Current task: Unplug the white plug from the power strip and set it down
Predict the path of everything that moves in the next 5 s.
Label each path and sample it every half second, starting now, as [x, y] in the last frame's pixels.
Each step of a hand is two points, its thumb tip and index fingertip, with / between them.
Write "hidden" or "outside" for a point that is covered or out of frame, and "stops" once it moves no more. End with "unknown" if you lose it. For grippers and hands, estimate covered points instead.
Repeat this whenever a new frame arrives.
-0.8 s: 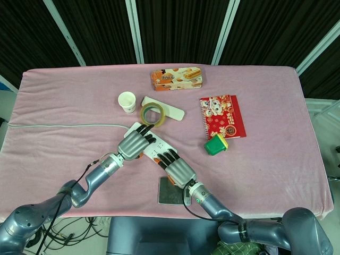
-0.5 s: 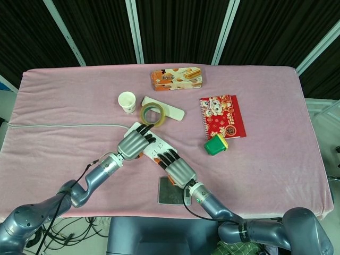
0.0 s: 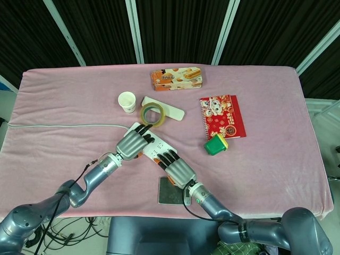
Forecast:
white plug: hidden hidden hidden hidden hidden [142, 139] [138, 136] [116, 144] [91, 159] [77, 166] [70, 167]
left robot hand: [141, 153]/[154, 139] [141, 153]/[154, 140] [141, 153]/[154, 139] [141, 152]/[154, 138] [141, 151]/[154, 136] [142, 149]/[153, 134] [139, 144]/[149, 128] [114, 153]/[124, 136] [88, 170]/[97, 150] [76, 175]/[83, 148] [67, 177]/[70, 144]
right robot hand: [168, 176]/[155, 159] [168, 176]/[155, 160] [168, 176]/[155, 160] [168, 176]/[155, 161] [169, 176]/[155, 161] [169, 177]/[156, 161] [169, 177]/[157, 161] [178, 163]/[167, 146] [213, 149]/[206, 127] [255, 152]/[252, 125] [283, 165]/[284, 136]

